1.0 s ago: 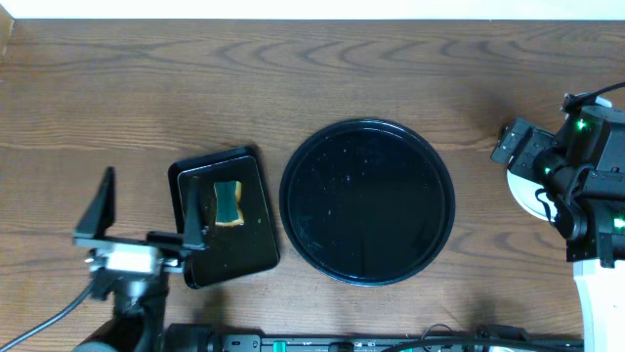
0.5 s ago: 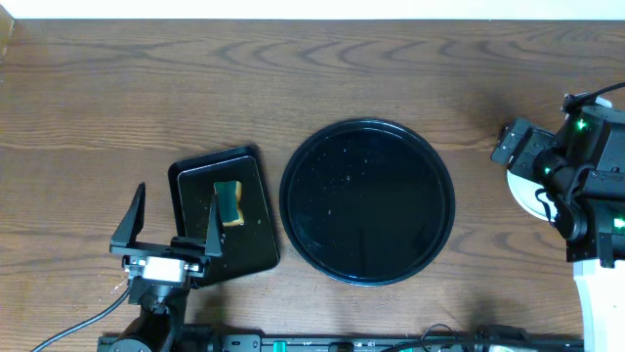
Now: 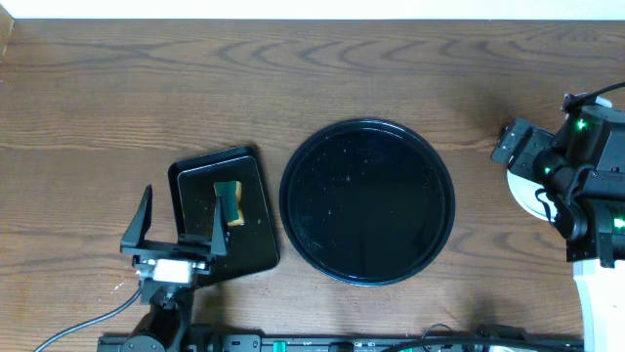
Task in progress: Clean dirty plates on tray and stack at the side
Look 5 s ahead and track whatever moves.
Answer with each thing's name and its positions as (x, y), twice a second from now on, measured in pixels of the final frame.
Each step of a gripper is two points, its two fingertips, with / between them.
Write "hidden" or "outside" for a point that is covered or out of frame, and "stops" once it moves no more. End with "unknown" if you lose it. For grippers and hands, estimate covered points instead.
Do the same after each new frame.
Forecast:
robot's left gripper: (150, 187)/(214, 195) (165, 183)/(223, 192) (187, 197)/(235, 205) stops
robot's right gripper: (503, 128)/(557, 150) (503, 128)/(557, 150) (503, 128)/(557, 150) (503, 128)/(557, 150) (503, 128)/(557, 150) (511, 130)/(567, 153) (583, 156)/outside (554, 195)/(617, 199) (505, 185)/(559, 186) (494, 186)/(548, 187) (466, 196)/(516, 202)

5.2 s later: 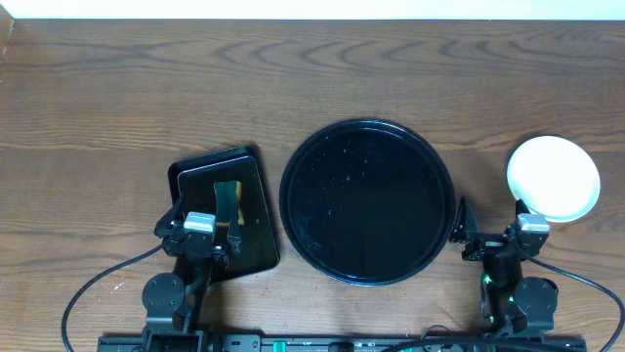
robot's left gripper: (186, 197)/(234, 205) (186, 197)/(234, 205) (186, 197)/(234, 205) (186, 197)/(234, 205) (185, 198)/(233, 204) (171, 204)/(216, 198) stops

